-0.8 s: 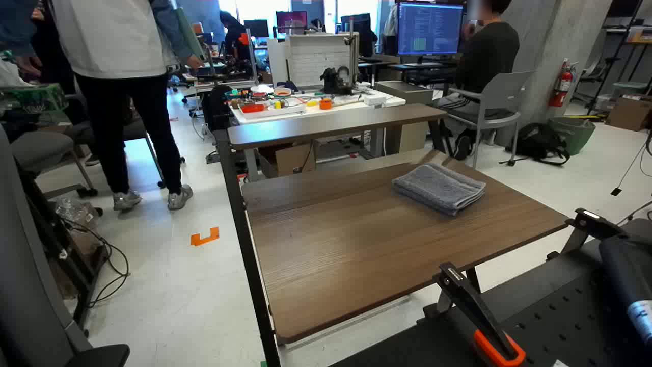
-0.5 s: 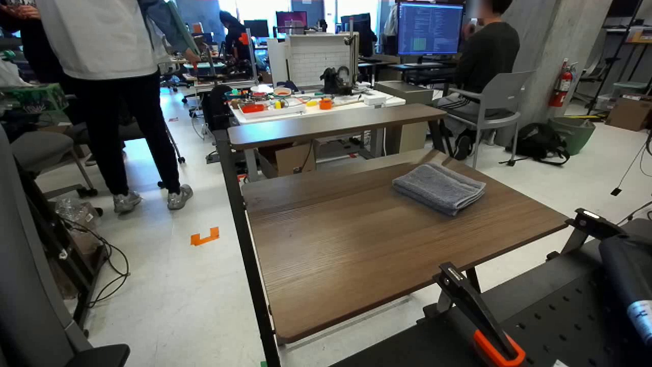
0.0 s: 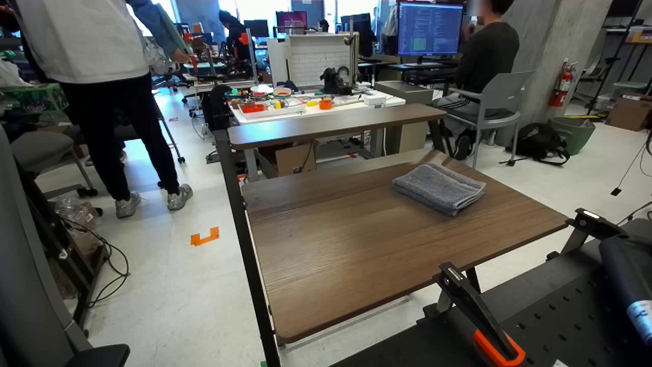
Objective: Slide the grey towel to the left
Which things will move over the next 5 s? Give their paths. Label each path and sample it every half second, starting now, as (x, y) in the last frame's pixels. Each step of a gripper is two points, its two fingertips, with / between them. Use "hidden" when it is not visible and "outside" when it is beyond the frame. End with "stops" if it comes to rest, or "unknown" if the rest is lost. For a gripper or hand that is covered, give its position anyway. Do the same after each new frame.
folded grey towel: (439, 188) (439, 188) (439, 188) (439, 188) (439, 188) (439, 188) (439, 188) (439, 188) (439, 188) (433, 190) (409, 197)
gripper: outside outside outside (454, 49)/(405, 42) (446, 105)/(405, 102) (455, 143)/(417, 142) (462, 143)/(423, 144) (465, 155)/(428, 158) (461, 171)/(426, 173) (445, 186)/(413, 190) (420, 196)/(389, 204)

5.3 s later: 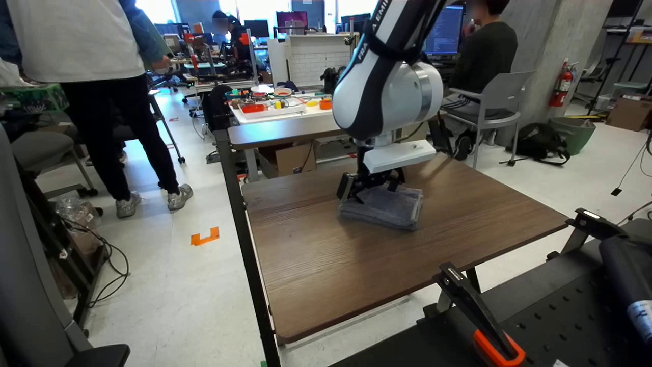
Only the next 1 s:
folded grey towel: (381, 205) (349, 215) (346, 212)
gripper: (390, 202)/(359, 213) (359, 207)/(327, 220) (360, 180)/(324, 191)

